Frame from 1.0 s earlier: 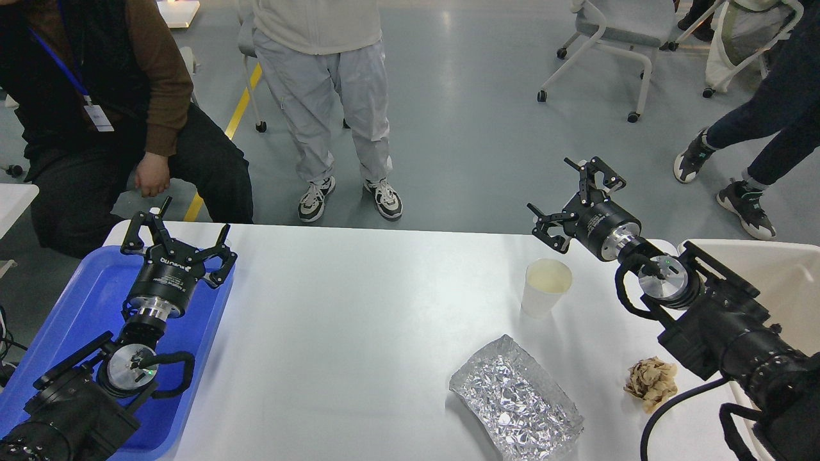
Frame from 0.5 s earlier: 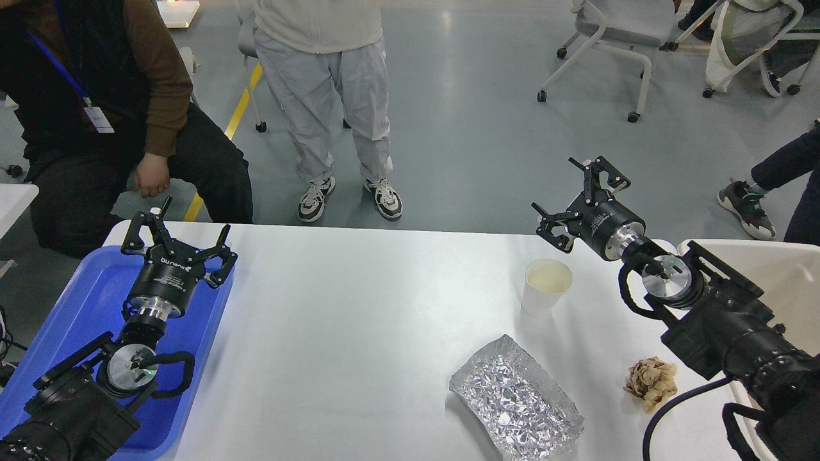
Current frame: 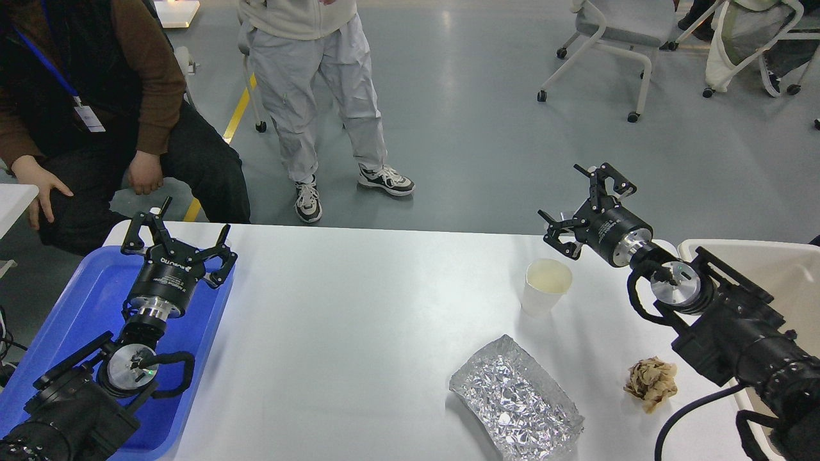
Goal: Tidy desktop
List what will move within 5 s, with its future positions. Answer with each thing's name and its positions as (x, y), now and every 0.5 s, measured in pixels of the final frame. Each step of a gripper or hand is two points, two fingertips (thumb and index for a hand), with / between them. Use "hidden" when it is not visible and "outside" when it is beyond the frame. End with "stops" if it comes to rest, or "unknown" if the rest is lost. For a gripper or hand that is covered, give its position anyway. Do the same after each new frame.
white paper cup: (546, 287) (546, 287) (546, 287) (546, 287) (546, 287) (546, 287) (545, 286) (540, 280) (593, 229) (683, 171) (775, 139)
human hand on the left: (72, 195)/(51, 222) (38, 187)/(26, 194) outside outside outside outside outside outside outside outside outside
human hand on the right: (131, 184)/(138, 193) (99, 183)/(104, 192) (105, 184)/(113, 193) stops
robot's right gripper: (583, 170)/(549, 210) (567, 130)/(550, 182) (532, 184)/(562, 212) (538, 240)/(581, 245) (540, 258)/(582, 260) (544, 267)/(576, 269) (555, 269)/(555, 269) (550, 265)/(550, 265) (565, 212)/(565, 212) (634, 134)/(634, 134) outside

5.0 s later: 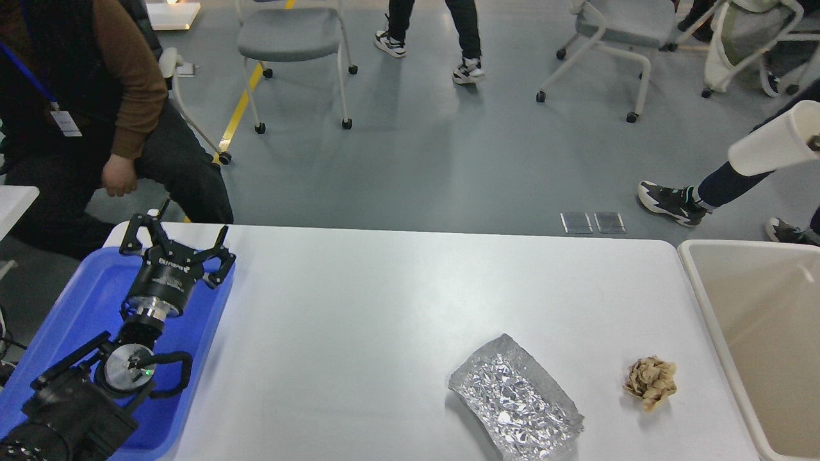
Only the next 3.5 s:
white paper cup: (778, 140) (816, 248) (802, 322) (796, 336) hidden hidden hidden hidden
robot's right gripper: outside outside outside outside outside outside/(816, 296) (728, 123)/(685, 168) (599, 104)/(562, 153)

